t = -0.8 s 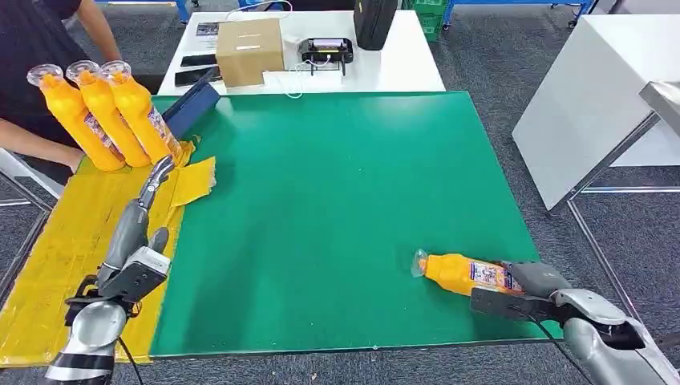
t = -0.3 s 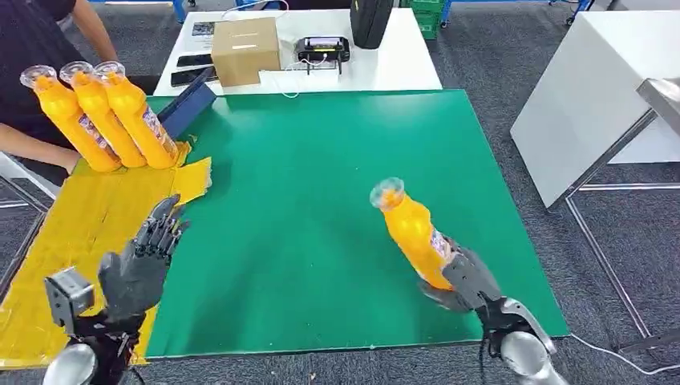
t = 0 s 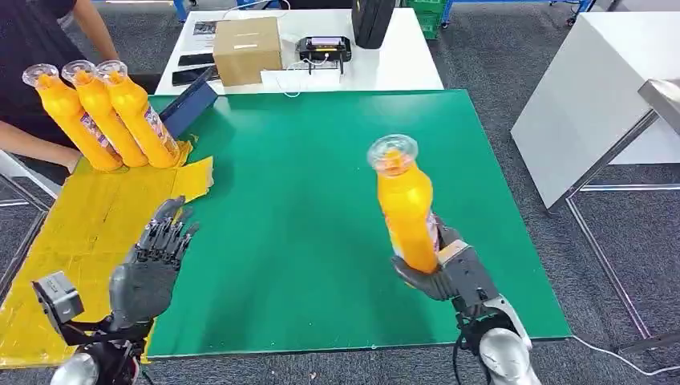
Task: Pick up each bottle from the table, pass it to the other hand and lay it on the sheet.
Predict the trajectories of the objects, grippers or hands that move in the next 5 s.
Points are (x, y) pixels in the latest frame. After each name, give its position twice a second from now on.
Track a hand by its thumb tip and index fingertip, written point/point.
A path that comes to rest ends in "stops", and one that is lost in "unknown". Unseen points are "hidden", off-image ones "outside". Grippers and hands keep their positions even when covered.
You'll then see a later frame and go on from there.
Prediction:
orange juice bottle: (407, 211) (279, 242) (258, 252) (243, 261) (228, 270) (234, 273) (195, 251) (153, 250) (125, 263) (126, 253) (129, 250)
left robot hand: (120, 270)/(172, 201) (215, 272)/(219, 177) (255, 299)/(257, 184) (253, 303)/(264, 199) (252, 307)/(270, 214) (258, 310)/(266, 247) (220, 282)/(224, 222) (183, 272)/(186, 221) (163, 278)/(169, 234) (170, 260)/(170, 210) (181, 233)/(165, 178)
right robot hand: (394, 259)/(430, 216) (290, 297)/(307, 230) (279, 307)/(288, 238) (268, 315)/(275, 244) (257, 322)/(261, 250) (260, 328)/(271, 254) (316, 314)/(314, 235) (360, 298)/(346, 218) (375, 288)/(353, 211) (374, 297)/(359, 215) (374, 314)/(379, 218)
human hand: (85, 156)/(79, 174) (84, 156)/(78, 174) (84, 156)/(78, 174) (84, 156)/(78, 174) (84, 156)/(78, 174) (84, 156)/(78, 174) (85, 156)/(78, 174) (85, 155)/(78, 173) (84, 154)/(75, 173) (83, 177)/(73, 201) (86, 236)/(79, 266)

